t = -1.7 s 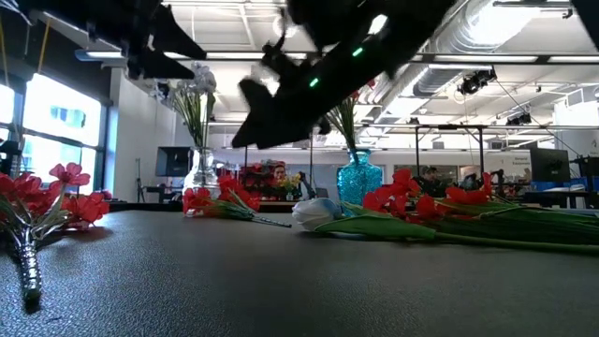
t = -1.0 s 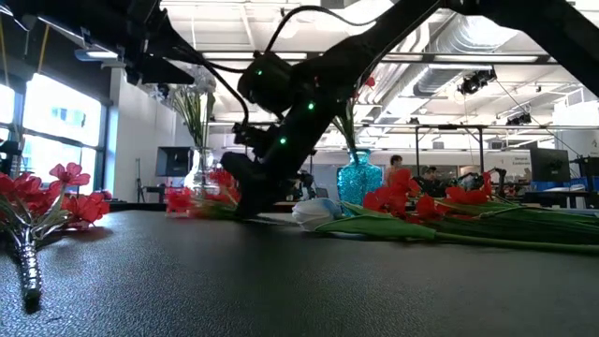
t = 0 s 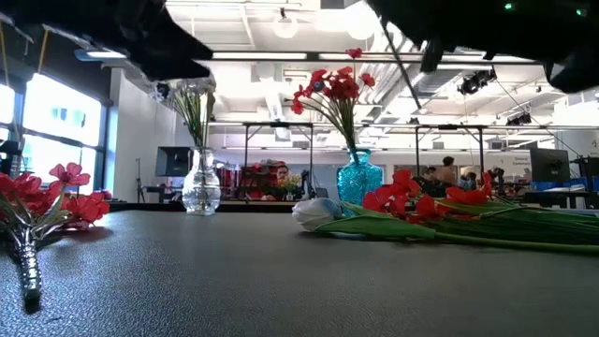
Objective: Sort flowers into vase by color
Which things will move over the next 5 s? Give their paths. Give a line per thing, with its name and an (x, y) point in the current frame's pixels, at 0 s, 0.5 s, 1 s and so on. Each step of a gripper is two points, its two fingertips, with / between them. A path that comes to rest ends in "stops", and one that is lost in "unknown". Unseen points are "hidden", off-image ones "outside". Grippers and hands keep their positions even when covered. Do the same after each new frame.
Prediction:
small red flower bunch: (399, 62) (356, 28) (322, 20) (316, 25) (307, 43) (301, 51) (322, 45) (349, 36) (371, 38) (372, 65) (369, 84)
left gripper: (213, 54)/(210, 73) (272, 26)/(269, 36) (318, 3)/(314, 7) (318, 0)/(311, 1) (317, 44)/(314, 49) (312, 66)/(310, 71) (296, 101)/(293, 106) (277, 142)/(274, 147) (267, 162)/(262, 167) (269, 159)/(265, 163) (258, 135)/(254, 140)
right gripper: (373, 7)/(370, 0) outside outside outside (314, 1)/(315, 0) (302, 27)/(297, 12) (318, 38)/(314, 24) (340, 43)/(341, 35) (359, 60)/(362, 54) (363, 94)/(361, 84) (368, 103)/(362, 90)

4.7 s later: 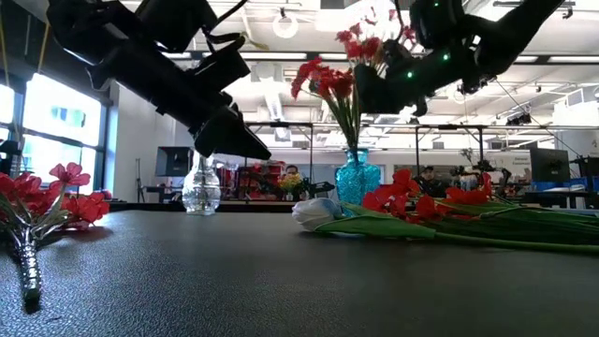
small red flower bunch: (369, 80) (369, 87) (369, 94) (369, 101) stops
white tulip: (398, 227) (398, 227) (398, 227) (398, 227) (398, 227) (398, 227) (398, 227) (391, 222) (356, 199) (326, 60) (281, 49)
left gripper: (271, 154)/(268, 159) (249, 122)/(246, 127) (226, 90)/(223, 95) (204, 57)/(201, 64) (201, 92)/(197, 98) (198, 127)/(193, 132) (207, 157)/(201, 162) (223, 175)/(217, 180) (193, 176)/(186, 183) (206, 123)/(201, 128) outside
right gripper: (361, 110)/(357, 98) (373, 99)/(366, 85) (385, 87)/(375, 71) (397, 75)/(385, 57) (404, 105)/(394, 92) (411, 135)/(404, 127) (424, 183)/(419, 177) (431, 238)/(426, 230) (378, 211)/(373, 204) outside outside

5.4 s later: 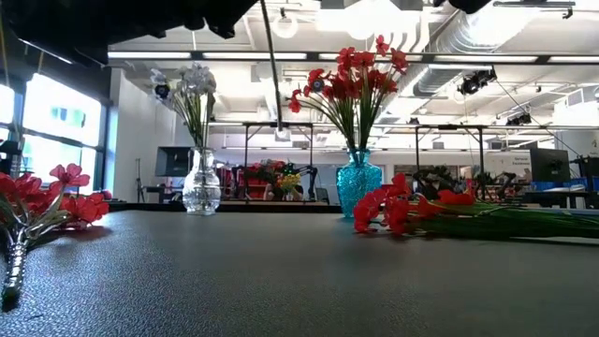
white tulip: (272, 58) (278, 61) (284, 64) (266, 63) (238, 61) (218, 61) (208, 67) (211, 84) (212, 105) (214, 94) (210, 101)
left gripper: outside outside outside outside (248, 36)/(245, 42) (226, 38)/(224, 43) (215, 49)/(212, 53) (218, 75)/(215, 78) (221, 94)/(216, 97) (223, 57)/(216, 61) (215, 65)/(210, 68)

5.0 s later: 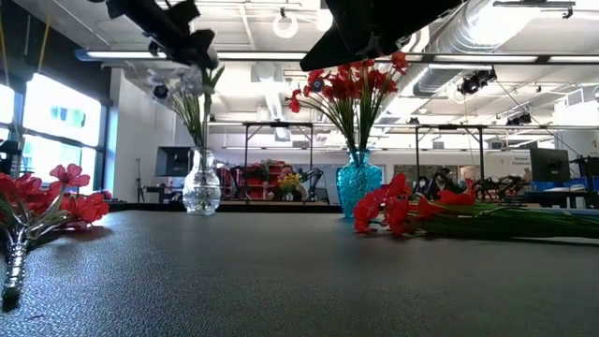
white tulip: (210, 101) (210, 100) (211, 101) (213, 107) (215, 113) stops
long red flower bunch: (459, 214) (459, 214) (459, 214) (459, 214) (459, 214) (459, 214) (459, 214) (458, 214) (448, 197) (407, 112) (374, 51)
left gripper: (215, 65)/(210, 68) (217, 63)/(205, 66) (219, 58)/(203, 61) (219, 39)/(207, 41) (219, 20)/(212, 22) (215, 6)/(207, 11) (191, 25)/(186, 43) (181, 38)/(178, 62) (181, 47)/(179, 70) (183, 51)/(181, 71) (187, 53)/(183, 71)
right gripper: (302, 70)/(300, 64) (302, 70)/(300, 64) (307, 65)/(305, 59) (332, 41)/(329, 35) (357, 16)/(352, 11) (440, 44)/(441, 30) (508, 116)/(502, 108) (550, 190)/(530, 178) (551, 233)/(520, 213) (453, 144)/(441, 131) (381, 68)/(381, 60)

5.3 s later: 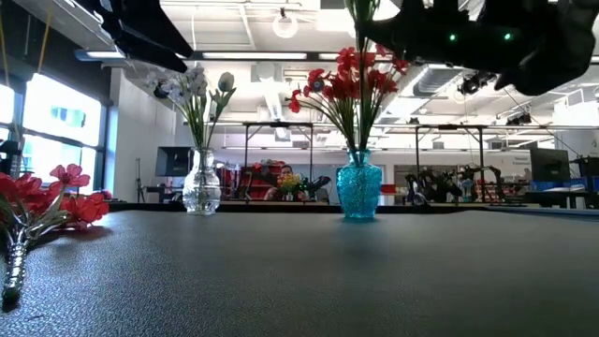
small red flower bunch: (369, 101) (363, 109) (361, 110) (363, 109) (365, 109) stops
long red flower bunch: (362, 37) (353, 56) (348, 75) (364, 75) (384, 80) (376, 92) (373, 99) (363, 101) (354, 102) (349, 103) (349, 104)
left gripper: (193, 53)/(186, 70) (200, 63)/(193, 77) (201, 64)/(194, 78) (204, 59)/(195, 75) (208, 55)/(197, 73) (211, 49)/(201, 68) (212, 49)/(202, 66) (214, 45)/(205, 63) stops
right gripper: (362, 33)/(363, 26) (348, 66)/(348, 56) (355, 95)/(356, 79) (361, 87)/(365, 74) (366, 81)/(373, 73) (381, 65)/(369, 59) (397, 54)/(384, 44) (391, 75)/(381, 53) (386, 96)/(377, 61) (377, 101)/(375, 78) (374, 77)/(370, 65)

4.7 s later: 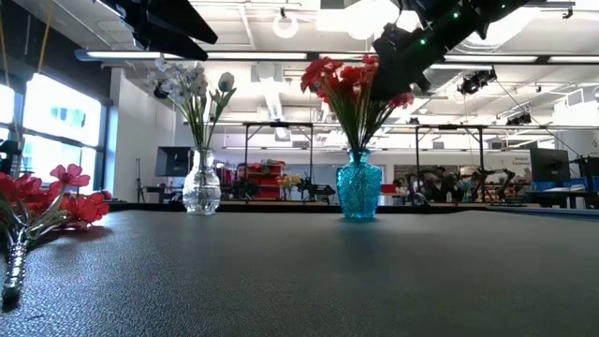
long red flower bunch: (348, 103) (350, 105) (348, 105) (346, 108) (356, 107) stops
red flower bunch with shiny stem: (39, 217) (39, 217) (39, 217) (39, 217) (39, 217) (39, 217) (39, 217) (39, 217) (49, 216) (60, 211) (60, 211)
left gripper: (217, 39)/(208, 58) (214, 45)/(205, 62) (218, 49)/(209, 65) (221, 62)/(212, 74) (219, 58)/(210, 70) (210, 44)/(202, 54) outside outside outside outside (19, 205)/(3, 206)
right gripper: (373, 98)/(374, 86) (374, 63)/(367, 51) (348, 114)/(338, 75) (323, 102)/(307, 64) (310, 80)/(303, 38) (316, 47)/(305, 36) (316, 64)/(309, 55) (316, 81)/(313, 73) (340, 95)/(335, 89) (348, 95)/(343, 89) (355, 101)/(351, 94)

